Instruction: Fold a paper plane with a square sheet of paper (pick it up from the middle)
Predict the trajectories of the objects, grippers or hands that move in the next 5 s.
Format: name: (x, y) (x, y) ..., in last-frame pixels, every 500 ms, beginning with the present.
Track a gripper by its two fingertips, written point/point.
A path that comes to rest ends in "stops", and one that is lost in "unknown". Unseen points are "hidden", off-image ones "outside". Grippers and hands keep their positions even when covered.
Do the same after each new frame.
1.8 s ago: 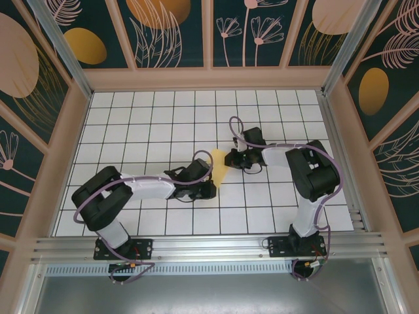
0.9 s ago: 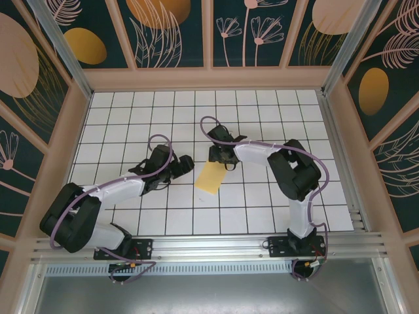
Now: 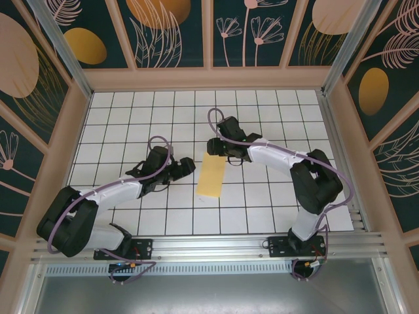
robot's left gripper: (177, 173)/(192, 166) (186, 179)/(200, 173) (193, 189)/(207, 181) (196, 190)/(209, 183) (196, 190)/(210, 183) (198, 190)/(210, 183) (204, 185)/(215, 178) (204, 175)/(215, 170) (203, 180)/(211, 177) (207, 180)/(212, 176) (212, 175)/(217, 172)
robot's right gripper: (211, 148)/(222, 148) (216, 155)/(226, 156) stops

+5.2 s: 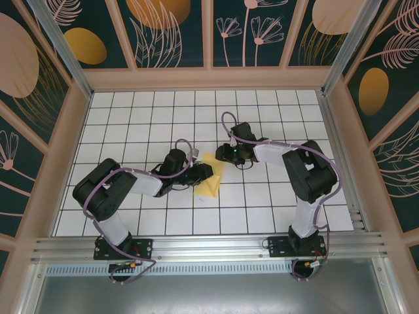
robot's right gripper: (218, 156)/(225, 158) (219, 165)/(224, 166) (216, 173)/(221, 173) (218, 176)/(219, 176) (220, 174)/(220, 174) stops

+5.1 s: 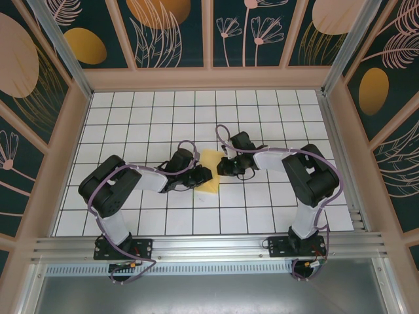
robot's left gripper: (210, 178)/(212, 177) (210, 178)/(213, 177) (210, 178)/(212, 177) (210, 178)/(212, 177) (210, 174)/(213, 173) (206, 173)/(209, 172) (201, 169)/(205, 166) (196, 163)/(201, 160) (203, 163)/(206, 162) (203, 169)/(204, 168) (202, 169)/(204, 168)
robot's right gripper: (218, 172)/(219, 172) (219, 170)/(221, 170) (217, 169)/(218, 169) (218, 174)/(219, 174) (218, 174)/(219, 174) (218, 174)/(218, 174) (218, 174)/(218, 174) (218, 173)/(218, 173) (218, 173)/(218, 173) (218, 172)/(218, 172) (210, 173)/(211, 173)

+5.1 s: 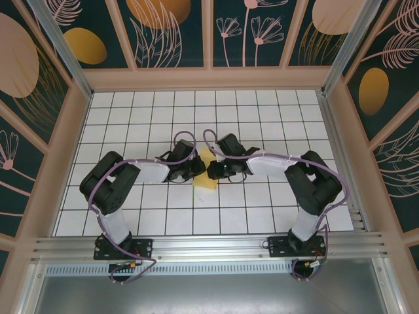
robot's right gripper: (209, 174)/(210, 174) (209, 179)/(209, 179) (211, 182)/(211, 182) (212, 183)/(212, 183) (209, 184)/(209, 184) (213, 187)/(213, 187) (214, 187)/(214, 187) (213, 184)/(213, 184) (211, 182)/(211, 182) (215, 186)/(215, 186) (214, 181)/(214, 181)

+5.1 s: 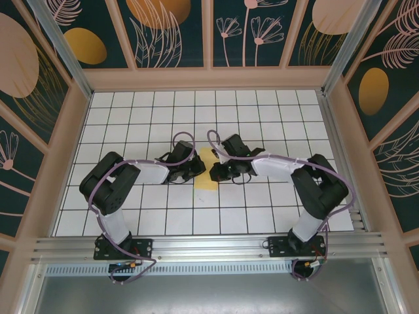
robot's left gripper: (203, 169)/(203, 168) (203, 169)/(203, 168) (203, 169)/(203, 168) (203, 169)/(203, 168) (203, 169)/(203, 169) (203, 169)/(204, 168) (200, 158)/(207, 154) (194, 168)/(200, 164) (198, 171)/(204, 167) (202, 172)/(207, 169) (205, 170)/(208, 168)
robot's right gripper: (212, 177)/(212, 177) (210, 179)/(210, 179) (214, 187)/(214, 187) (214, 184)/(214, 184) (209, 180)/(209, 180) (220, 192)/(220, 192) (213, 160)/(218, 161) (209, 167)/(214, 168) (215, 171)/(215, 171) (216, 169)/(216, 169) (217, 168)/(217, 168)

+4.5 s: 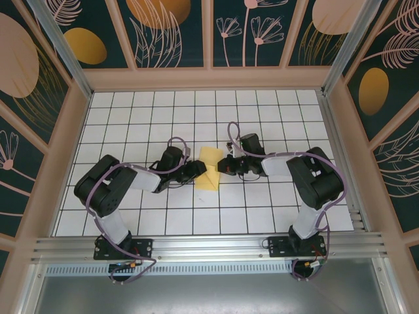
folded yellow paper: (209, 168) (209, 167) (208, 161) (183, 146) (166, 143) (179, 147) (188, 147) (193, 149) (197, 153) (201, 157) (203, 160)
robot's left gripper: (202, 172)/(207, 169) (205, 170)/(208, 168) (204, 164)/(205, 163) (181, 136)/(182, 136) (172, 145)/(172, 145) (188, 151)/(190, 152) (193, 154)/(199, 156) (200, 138)/(209, 138) (183, 151)/(185, 150) (185, 160)/(187, 159) (195, 166)/(196, 166)
robot's right gripper: (216, 169)/(216, 169) (217, 168)/(217, 168) (221, 155)/(228, 157) (241, 139)/(256, 144) (253, 140)/(268, 147) (258, 141)/(272, 149) (258, 141)/(272, 149) (251, 146)/(265, 153) (217, 146)/(229, 149) (215, 146)/(228, 150) (217, 161)/(227, 166)

